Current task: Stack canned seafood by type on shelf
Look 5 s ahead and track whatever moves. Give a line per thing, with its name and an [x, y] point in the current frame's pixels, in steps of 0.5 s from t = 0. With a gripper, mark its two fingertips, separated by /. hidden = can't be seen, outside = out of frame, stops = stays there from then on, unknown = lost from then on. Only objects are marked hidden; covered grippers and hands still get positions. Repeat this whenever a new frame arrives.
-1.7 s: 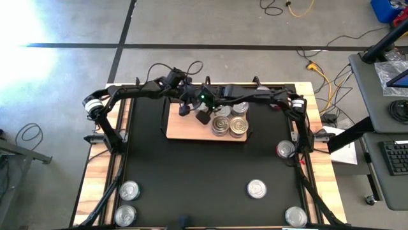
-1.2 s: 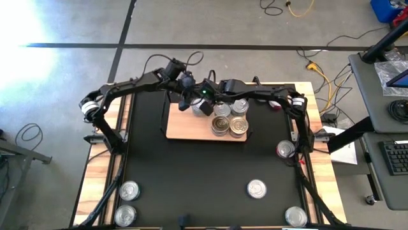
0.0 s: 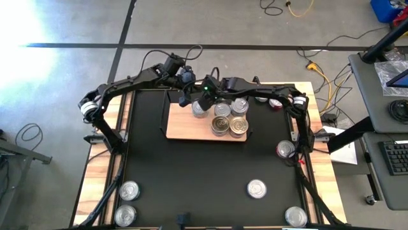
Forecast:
left gripper: [201, 96]/[196, 106] [199, 95]/[195, 103] [197, 94]/[194, 101] [194, 91]/[193, 97] [191, 88]/[189, 93] [187, 85]/[186, 89] [184, 82]/[183, 84] [174, 81]/[174, 83] [166, 82]/[166, 84] [161, 84]/[161, 86] [163, 88]/[163, 89]
right gripper: [203, 99]/[205, 111] [202, 100]/[204, 111] [201, 100]/[204, 111] [200, 102]/[202, 112] [197, 102]/[199, 111] [194, 103]/[196, 111] [192, 104]/[193, 110] [191, 104]/[193, 110] [194, 104]/[196, 110] [197, 103]/[198, 109] [202, 96]/[203, 101]

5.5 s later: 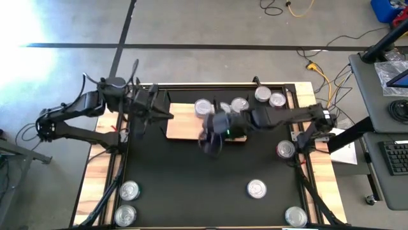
silver pull-tab can: [256, 189] hidden [256, 189] [256, 189] [256, 189] [256, 189] [251, 183] [242, 172] stops
silver-lidded seafood can: [296, 217] [296, 217] [296, 217] hidden hidden hidden hidden [244, 192] [239, 190] [233, 188] [229, 187]
left gripper: [173, 116]/[173, 118] [173, 140]/[173, 142] [188, 151]/[187, 153] [190, 151]/[189, 153] [189, 153]/[188, 155] [190, 150]/[189, 152] [190, 156]/[189, 158] [190, 169]/[189, 171] [194, 178]/[193, 180] [198, 186]/[197, 188] [203, 191]/[201, 193]
right gripper: [206, 126]/[207, 131] [233, 180]/[231, 185] [258, 193]/[254, 199] [268, 205]/[263, 212] [274, 209]/[269, 217] [278, 208]/[272, 216] [271, 203]/[266, 210] [258, 196]/[255, 200] [252, 194]/[249, 198] [246, 192]/[244, 196] [242, 193]/[240, 197]

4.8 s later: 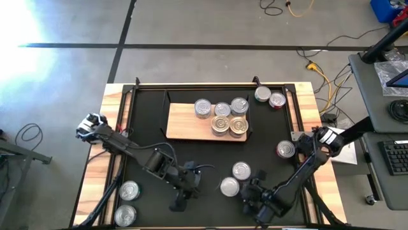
silver-lidded seafood can: [229, 187] [229, 187] [229, 187] [229, 187] [229, 187] [229, 187] [229, 187] [225, 186] [224, 186] stops
left gripper: [200, 191]/[199, 193] [206, 190]/[204, 192] [212, 189]/[210, 191] [215, 186]/[213, 189] [215, 182]/[214, 185] [217, 183]/[215, 186] [218, 186]/[216, 190] [214, 191]/[212, 194] [217, 188]/[215, 192] [215, 190]/[213, 194] [210, 193]/[208, 196]
right gripper: [242, 191]/[240, 195] [243, 196]/[240, 200] [243, 202]/[240, 206] [244, 205]/[241, 209] [245, 207]/[243, 211] [240, 205]/[238, 208] [230, 199]/[228, 202] [227, 199]/[225, 202] [226, 194]/[224, 198] [227, 196]/[225, 200] [229, 199]/[227, 203]

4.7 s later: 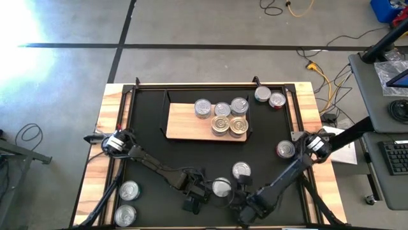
silver-lidded seafood can: [221, 187] [221, 187] [221, 187] [221, 187] [221, 187] [221, 187] [221, 194] [221, 200] stops
left gripper: [213, 192]/[211, 195] [209, 194]/[207, 197] [206, 195]/[204, 198] [202, 198]/[200, 201] [198, 199]/[196, 202] [195, 199]/[194, 202] [194, 202]/[192, 205] [194, 205]/[192, 208] [198, 205]/[196, 208] [207, 201]/[205, 205] [195, 204]/[192, 208]
right gripper: [228, 197]/[226, 201] [230, 200]/[228, 204] [231, 201]/[229, 204] [229, 188]/[227, 191] [218, 166]/[217, 170] [214, 166]/[214, 169] [213, 167]/[213, 171] [213, 170]/[213, 174] [215, 179]/[215, 183] [214, 183]/[214, 187] [213, 178]/[213, 183]

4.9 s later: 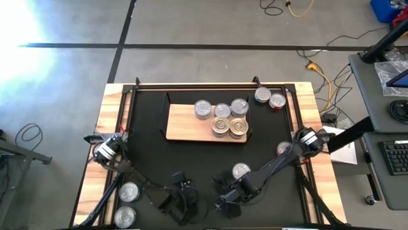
silver-lidded seafood can: [224, 201] [217, 192] [213, 186] [209, 187] [201, 191] [196, 192] [197, 192] [198, 191] [198, 191] [198, 190] [201, 172]
left gripper: [196, 204]/[193, 207] [191, 207]/[188, 210] [188, 208]/[186, 211] [191, 206]/[189, 209] [194, 202]/[191, 205] [194, 198]/[191, 202] [194, 197]/[192, 201] [194, 197]/[192, 201] [194, 197]/[192, 201] [194, 195]/[191, 199] [192, 180]/[190, 183]
right gripper: [213, 180]/[214, 184] [213, 174]/[213, 178] [215, 173]/[214, 178] [214, 180]/[215, 185] [208, 184]/[208, 189] [203, 185]/[204, 190] [204, 185]/[205, 190] [205, 185]/[205, 190] [204, 185]/[204, 190] [203, 184]/[203, 189] [204, 167]/[206, 172]

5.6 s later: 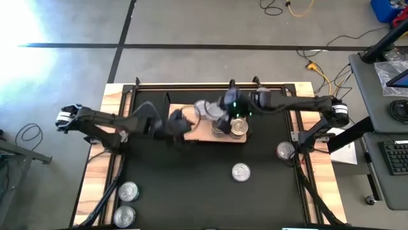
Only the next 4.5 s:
silver-lidded seafood can: [215, 111] [221, 101] [221, 105] [221, 106] [221, 107] [221, 107] [221, 107] [221, 106] [223, 106] [221, 114]
left gripper: [194, 127]/[193, 130] [200, 100]/[199, 104] [212, 98]/[211, 101] [216, 100]/[214, 103] [216, 100]/[214, 103] [217, 101]/[215, 104] [217, 102]/[215, 105] [216, 101]/[214, 104] [216, 100]/[215, 103] [211, 102]/[209, 105]
right gripper: [217, 108]/[219, 114] [223, 97]/[224, 103] [223, 99]/[225, 105] [224, 101]/[226, 107] [224, 101]/[226, 107] [224, 101]/[226, 107] [224, 101]/[225, 107] [223, 100]/[225, 107] [227, 100]/[229, 106] [224, 107]/[226, 113]

